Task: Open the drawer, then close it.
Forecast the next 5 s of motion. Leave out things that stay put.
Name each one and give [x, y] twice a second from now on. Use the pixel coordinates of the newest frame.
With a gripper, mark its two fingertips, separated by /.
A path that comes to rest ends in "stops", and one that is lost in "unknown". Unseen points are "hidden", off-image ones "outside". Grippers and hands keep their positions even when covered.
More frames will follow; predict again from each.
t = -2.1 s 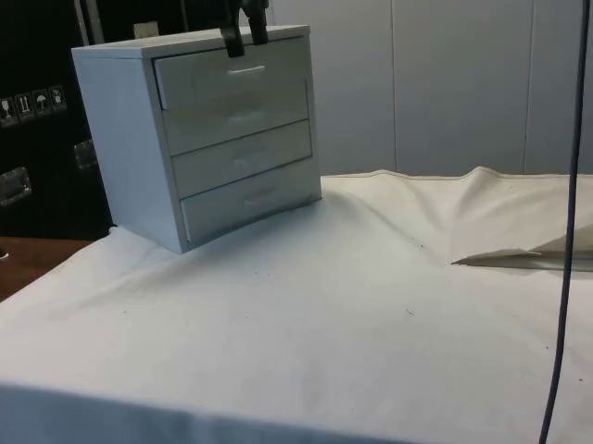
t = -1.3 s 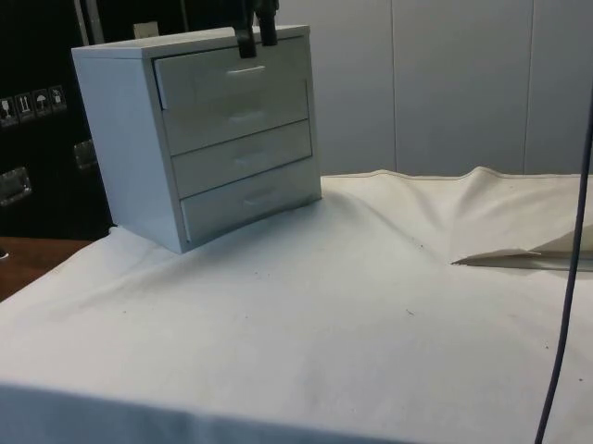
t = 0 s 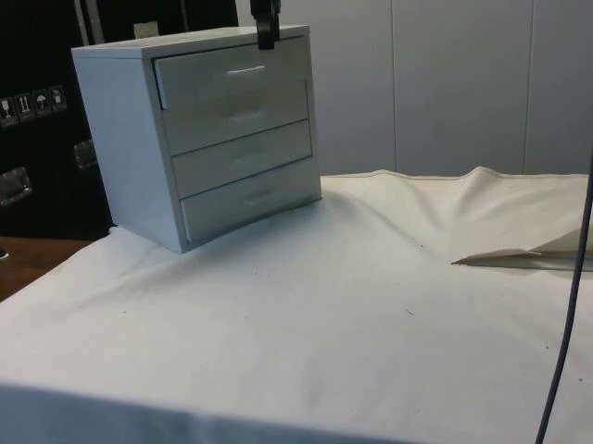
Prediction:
black two-finger gripper: [266, 48]/[274, 40] [264, 46]/[266, 39] [272, 47]/[268, 41] [272, 58]/[262, 47] [272, 66]/[259, 53] [278, 76]/[259, 61] [286, 77]/[262, 62] [290, 75]/[260, 58] [291, 74]/[258, 54] [287, 73]/[254, 48] [286, 71]/[253, 42]

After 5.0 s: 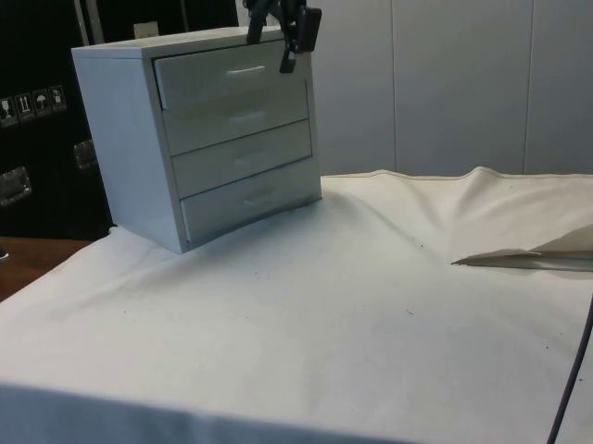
black two-finger gripper: [286, 71]/[253, 42] [289, 79]/[257, 47] [282, 81]/[250, 49] [280, 89]/[249, 57] [280, 97]/[250, 65] [279, 100]/[249, 68] [275, 102]/[247, 70] [268, 102]/[246, 76] [257, 92]/[247, 81] [254, 86]/[249, 82] [257, 85]/[252, 81]

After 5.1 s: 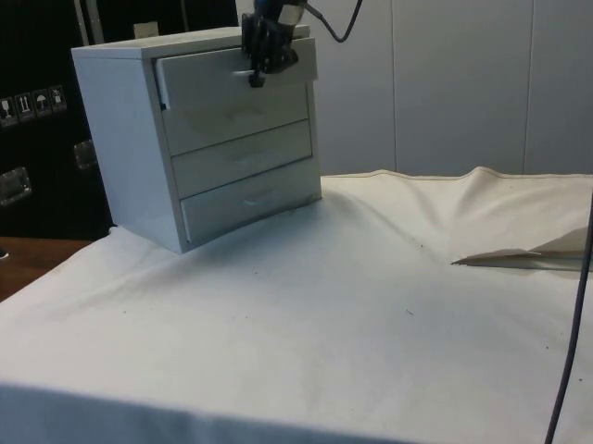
white drawer with handle: [208, 69] [219, 70] [228, 71] [237, 72] [246, 72] [252, 76] [257, 81] [255, 75] [257, 89] stops
black two-finger gripper: [258, 85]/[253, 81] [269, 86]/[265, 83] [278, 88]/[274, 84] [287, 89]/[283, 85] [298, 90]/[294, 86] [306, 93]/[298, 85] [313, 96]/[301, 84] [328, 101]/[296, 68] [340, 106]/[301, 68] [348, 110]/[306, 71] [355, 119]/[310, 80]

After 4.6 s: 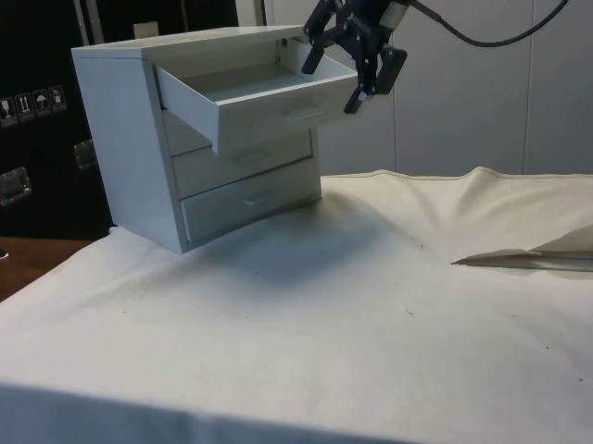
white drawer with handle: [258, 92] [258, 92] [258, 92] [258, 92] [258, 92] [258, 92] [258, 92] [257, 92] [255, 89] [253, 86] [244, 81]
black two-finger gripper: [349, 111]/[307, 71] [356, 121]/[310, 82] [357, 122]/[309, 84] [337, 118]/[322, 106] [331, 117]/[322, 110] [323, 115]/[320, 112] [315, 111]/[311, 108] [307, 106]/[303, 103] [304, 99]/[301, 97] [301, 93]/[298, 90] [291, 86]/[289, 83]

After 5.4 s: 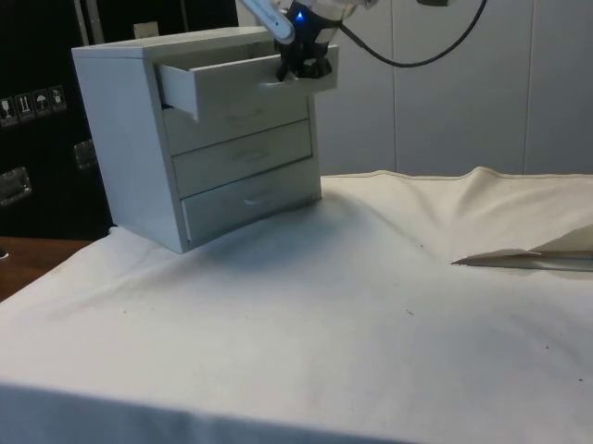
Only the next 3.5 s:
white drawer with handle: [233, 76] [222, 72] [210, 70] [203, 68] stops
black two-finger gripper: [282, 80]/[279, 77] [271, 73]/[268, 71] [261, 68]/[258, 66] [254, 65]/[251, 63] [253, 63]/[250, 60] [261, 57]/[257, 54] [270, 51]/[266, 47] [274, 49]/[269, 41]

